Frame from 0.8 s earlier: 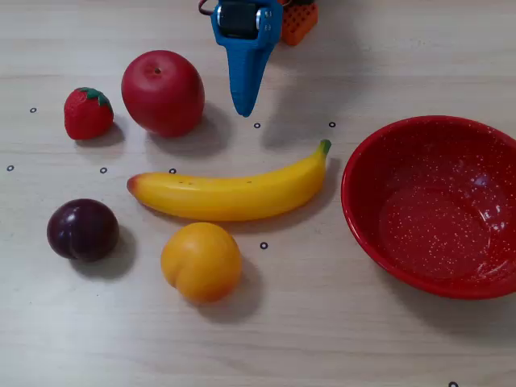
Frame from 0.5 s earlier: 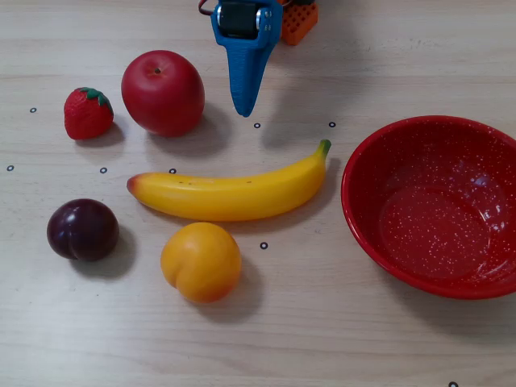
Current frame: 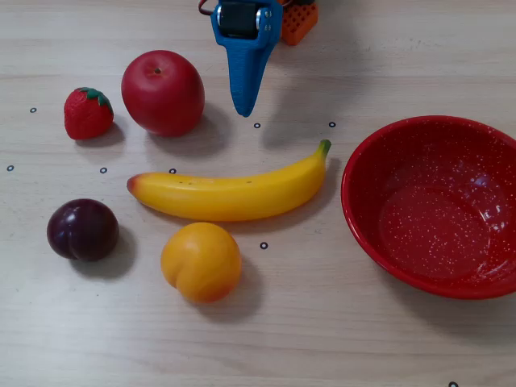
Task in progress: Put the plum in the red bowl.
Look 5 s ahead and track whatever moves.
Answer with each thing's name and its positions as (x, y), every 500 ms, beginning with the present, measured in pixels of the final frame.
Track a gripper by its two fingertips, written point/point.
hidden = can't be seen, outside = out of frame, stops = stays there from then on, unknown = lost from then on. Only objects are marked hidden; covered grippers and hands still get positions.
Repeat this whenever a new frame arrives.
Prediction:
blue robot gripper: (245, 115)/(247, 110) (246, 115)/(248, 110) (227, 96)/(229, 91) (144, 89)/(162, 72) (56, 161)/(96, 113) (40, 242)/(80, 172) (64, 269)/(93, 196) (81, 277)/(100, 204) (82, 282)/(99, 207) (77, 286)/(94, 208) (75, 284)/(93, 208)

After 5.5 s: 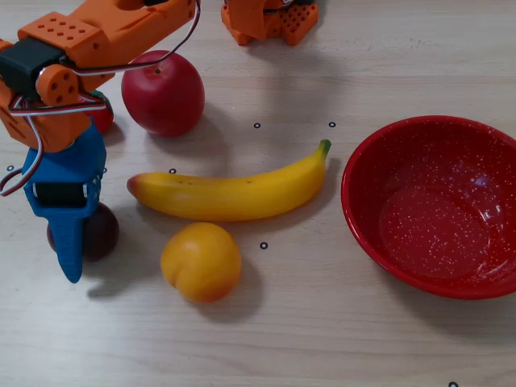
dark purple plum: (83, 230) (88, 226) (59, 175) (152, 62) (385, 49) (438, 170) (473, 233) (484, 210) (486, 226) (485, 218) (485, 214)
blue robot gripper: (73, 281)/(91, 208) (83, 274)/(93, 208) (54, 212)/(66, 160) (0, 125)/(24, 90) outside outside (433, 150)/(376, 98) (331, 33)/(327, 27) (261, 46)/(261, 41) (259, 90)/(259, 85) (257, 116)/(258, 111)

